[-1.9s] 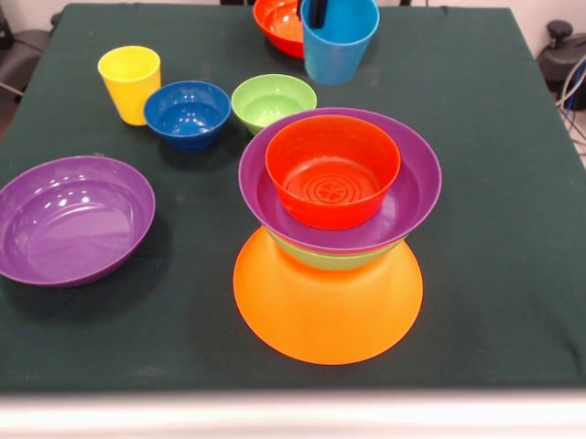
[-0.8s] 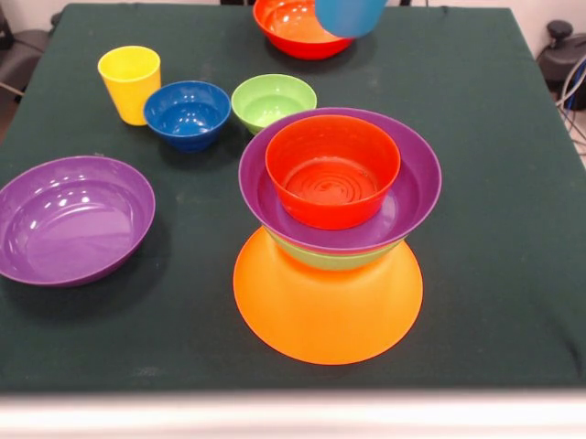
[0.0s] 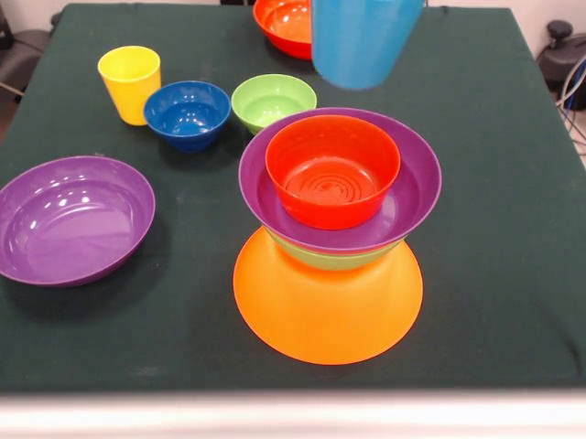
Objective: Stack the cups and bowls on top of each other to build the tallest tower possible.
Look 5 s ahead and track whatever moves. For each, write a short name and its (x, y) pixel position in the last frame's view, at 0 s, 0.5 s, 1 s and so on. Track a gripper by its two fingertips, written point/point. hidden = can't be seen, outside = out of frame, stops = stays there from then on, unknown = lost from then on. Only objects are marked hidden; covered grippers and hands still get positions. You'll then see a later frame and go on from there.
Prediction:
light blue cup: (364, 25) (367, 69) (364, 98) (360, 92) (343, 77) (294, 84) (283, 103) (300, 103) (312, 101) (322, 103) (334, 110)
robot gripper: outside (305, 63)/(327, 68) (303, 84)/(325, 91) (302, 77)/(322, 84) (289, 62)/(308, 68) (246, 68)/(263, 76) (239, 87)/(255, 96) (254, 87)/(271, 95) (265, 85)/(282, 92) (273, 88)/(290, 94) (284, 96)/(302, 102)

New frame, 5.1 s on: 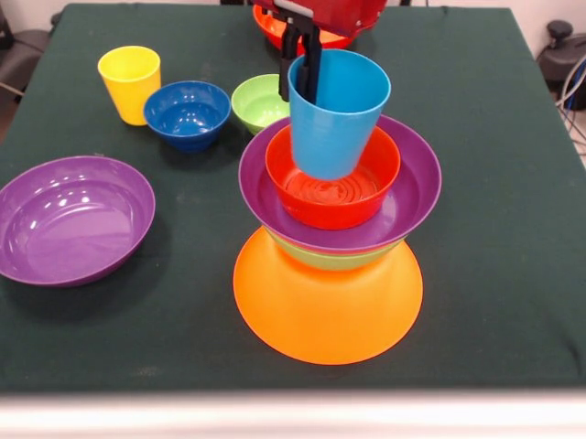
light blue cup: (337, 112) (347, 116) (347, 116) (349, 120) (347, 133) (343, 151) stops
robot gripper: (287, 98)/(305, 104) (296, 102)/(314, 108) (296, 102)/(314, 108) (298, 107)/(316, 112) (299, 122)/(317, 127) (298, 141)/(316, 147) (291, 141)/(323, 153) (282, 136)/(334, 158) (283, 134)/(334, 156) (286, 104)/(337, 127) (271, 63)/(322, 86)

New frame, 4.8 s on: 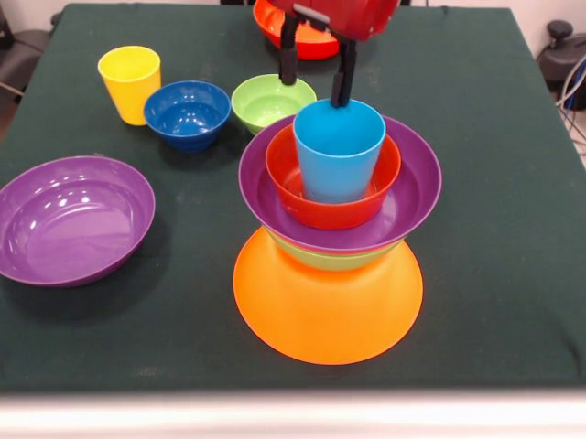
robot gripper: (287, 81)/(340, 104) (245, 37)/(297, 59) (218, 14)/(259, 33) (201, 3)/(236, 21) (203, 14)/(235, 33) (209, 32)/(240, 49) (220, 49)/(250, 65) (232, 57)/(261, 73) (238, 60)/(267, 75) (235, 52)/(266, 66) (231, 28)/(263, 43)

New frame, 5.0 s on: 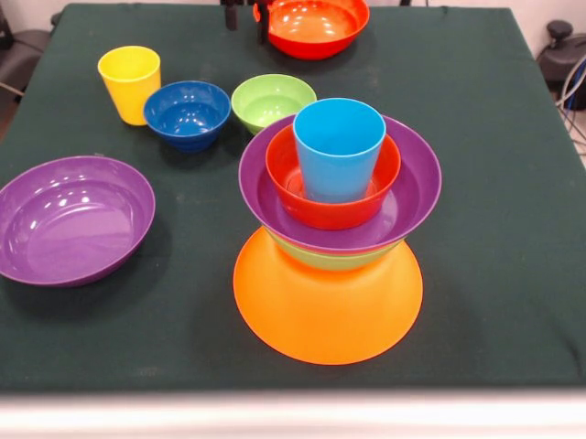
small green bowl: (274, 107) (274, 107) (274, 107) (274, 107) (274, 107) (274, 107) (275, 91) (277, 91) (280, 92) (277, 100) (273, 104)
robot gripper: (231, 28)/(263, 43) (231, 23)/(264, 38) (229, 46)/(260, 61) (230, 61)/(261, 76) (232, 65)/(264, 82) (234, 71)/(266, 87) (243, 91)/(272, 105) (242, 90)/(267, 103) (242, 90)/(260, 99) (243, 86)/(256, 93) (243, 81)/(254, 86)

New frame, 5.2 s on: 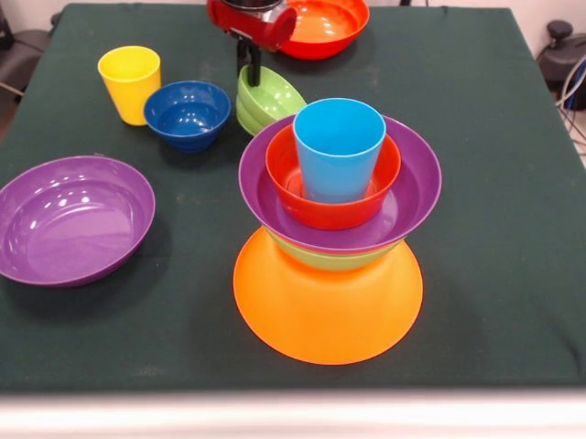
small green bowl: (271, 102) (274, 94) (268, 67) (270, 39) (277, 17) (268, 6) (246, 5) (237, 3) (253, 9) (268, 50) (299, 103)
robot gripper: (243, 79)/(254, 84) (245, 69)/(256, 75) (238, 40)/(249, 46) (239, 11)/(251, 15) outside outside outside outside outside (226, 32)/(243, 27) (253, 77)/(270, 74)

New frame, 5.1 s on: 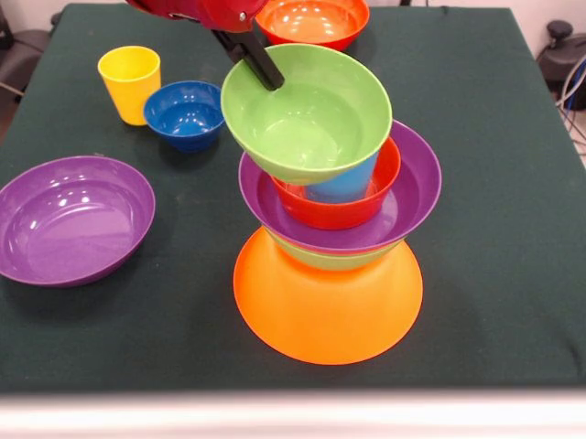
small green bowl: (306, 113) (305, 102) (302, 52) (331, 24) (356, 36) (375, 54) (370, 60) (376, 60) (401, 66) (407, 73) (393, 79)
robot gripper: (260, 89)/(277, 85) (258, 76)/(274, 71) (252, 22)/(267, 16) outside (297, 7)/(312, 4) (324, 28)/(339, 23) (321, 37)/(335, 32) (326, 38)/(340, 34) (349, 44)/(363, 39) (355, 52)/(370, 48) (342, 60)/(358, 55)

